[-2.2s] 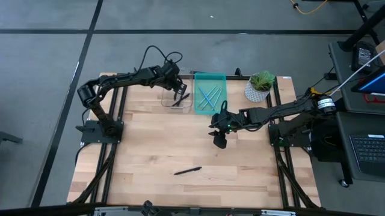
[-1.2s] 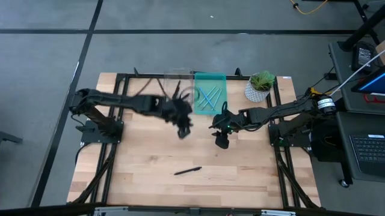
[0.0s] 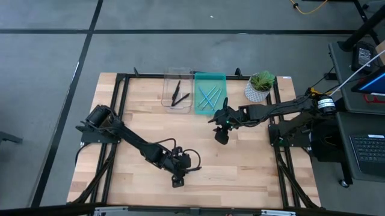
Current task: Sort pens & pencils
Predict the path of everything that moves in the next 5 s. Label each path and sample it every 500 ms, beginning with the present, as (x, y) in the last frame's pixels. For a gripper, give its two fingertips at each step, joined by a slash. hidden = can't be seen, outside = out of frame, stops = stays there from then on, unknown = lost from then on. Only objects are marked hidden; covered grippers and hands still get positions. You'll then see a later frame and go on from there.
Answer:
black pen: (188, 171) (188, 171) (188, 170) (188, 169) (188, 167) (184, 157) (180, 133) (179, 120) (179, 110) (178, 100) (180, 101)
robot's left gripper: (188, 168)/(188, 173) (188, 171)/(188, 176) (183, 165)/(183, 170) (183, 164)/(184, 168) (183, 165)/(183, 166) (180, 159)/(180, 159) (176, 140)/(177, 141) (177, 103)/(177, 104) (174, 91)/(175, 91) (176, 89)/(178, 90) (179, 95)/(182, 97)

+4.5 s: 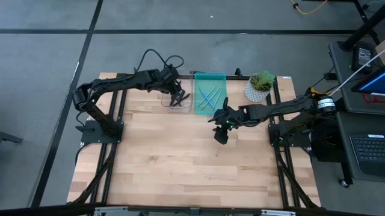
robot's left gripper: (176, 89)/(178, 90) (179, 95)/(182, 97) (179, 102)/(180, 104) (168, 99)/(168, 104) (147, 104)/(147, 108) (144, 109)/(143, 114) (149, 113)/(148, 118) (151, 117)/(150, 121) stops
robot's right gripper: (213, 130)/(215, 124) (213, 130)/(215, 124) (212, 131)/(214, 125) (221, 122)/(223, 115) (242, 121)/(242, 113) (243, 122)/(243, 115) (243, 123)/(243, 117) (242, 124)/(243, 117) (243, 127)/(242, 120) stops

